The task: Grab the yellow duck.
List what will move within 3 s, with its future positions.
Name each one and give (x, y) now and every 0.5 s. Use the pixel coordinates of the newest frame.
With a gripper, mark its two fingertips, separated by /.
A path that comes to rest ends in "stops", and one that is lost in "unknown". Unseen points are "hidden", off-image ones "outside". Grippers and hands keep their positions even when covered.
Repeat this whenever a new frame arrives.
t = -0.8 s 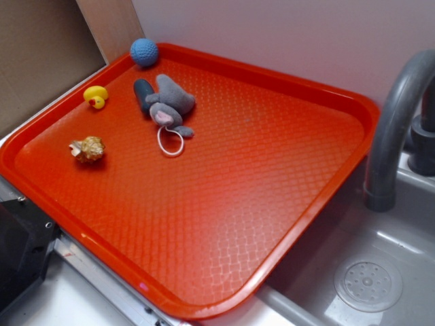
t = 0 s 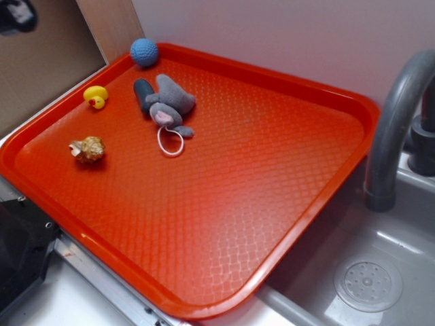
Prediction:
yellow rubber duck: (96, 96) (96, 96) (96, 96) (101, 95) (101, 92) (98, 84) (90, 55)
robot's right gripper: outside/(26, 24) (14, 71)/(62, 55) (52, 97)/(93, 79) (92, 101)/(130, 82) (94, 95)/(122, 82) (85, 91)/(109, 81) (85, 51)/(113, 48)

